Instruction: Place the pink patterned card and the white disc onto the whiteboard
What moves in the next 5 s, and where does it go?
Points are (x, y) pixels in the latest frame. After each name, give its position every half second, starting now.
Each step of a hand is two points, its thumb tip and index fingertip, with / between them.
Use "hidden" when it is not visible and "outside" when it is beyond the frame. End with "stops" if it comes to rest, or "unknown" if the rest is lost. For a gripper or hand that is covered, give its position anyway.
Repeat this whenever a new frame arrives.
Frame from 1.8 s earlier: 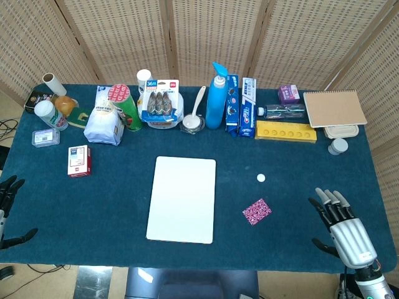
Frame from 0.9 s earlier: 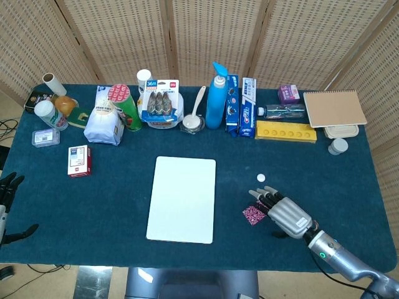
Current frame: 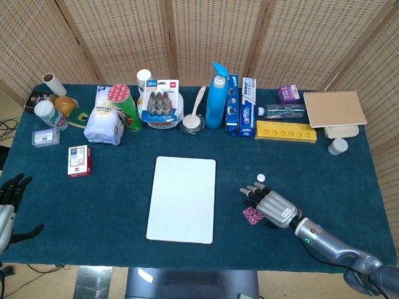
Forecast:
pink patterned card: (257, 212) (257, 212) (257, 212) (257, 212) (257, 212) (259, 215) (257, 214) (240, 215) (203, 211) (185, 198) (188, 192)
left robot hand: (43, 226)/(31, 178) (42, 226)/(30, 178) (42, 226)/(29, 178) (41, 226)/(27, 178) (41, 226)/(27, 178) (41, 226)/(27, 178) (41, 226)/(27, 178) (40, 226)/(26, 178) (36, 226)/(21, 177) stops
right robot hand: (266, 224)/(244, 203) (265, 221)/(244, 200) (264, 220)/(245, 199) (264, 219)/(245, 200) (263, 220)/(246, 201) (264, 221)/(250, 205) (262, 220)/(248, 203) (244, 221)/(229, 203) (207, 216)/(196, 202) (189, 204)/(181, 189) (202, 198)/(185, 162)

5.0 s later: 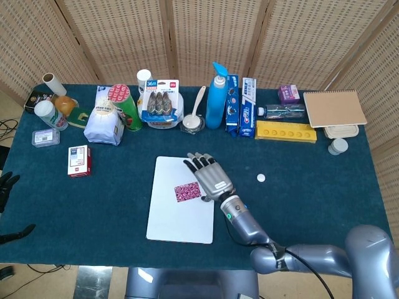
small white disc: (261, 178) (261, 178) (261, 178) (261, 178) (261, 177) (259, 177) (243, 181) (208, 189) (181, 194) stops
left robot hand: (34, 226)/(19, 176) (36, 226)/(21, 177) (38, 226)/(23, 177) (40, 226)/(26, 178) (41, 227)/(28, 178) (42, 227)/(28, 179) (40, 227)/(27, 178) (38, 227)/(24, 178) (37, 226)/(23, 177) (34, 226)/(19, 176) (33, 226)/(18, 176)
right robot hand: (202, 198)/(185, 162) (238, 188)/(229, 162) (261, 183)/(257, 164) (262, 184)/(259, 169) (261, 183)/(259, 172) (260, 182)/(258, 172) (244, 186)/(241, 175) (210, 195)/(206, 184) (183, 200)/(180, 189) (181, 202)/(177, 190) (185, 196)/(180, 181)

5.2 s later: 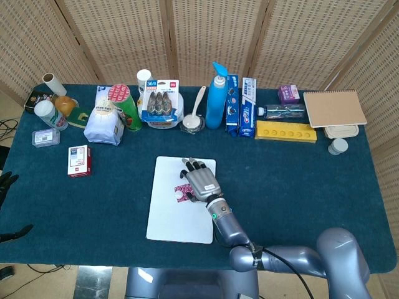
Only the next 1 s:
right robot hand: (188, 194)/(181, 177) (224, 190)/(210, 156) (300, 194)/(291, 158)

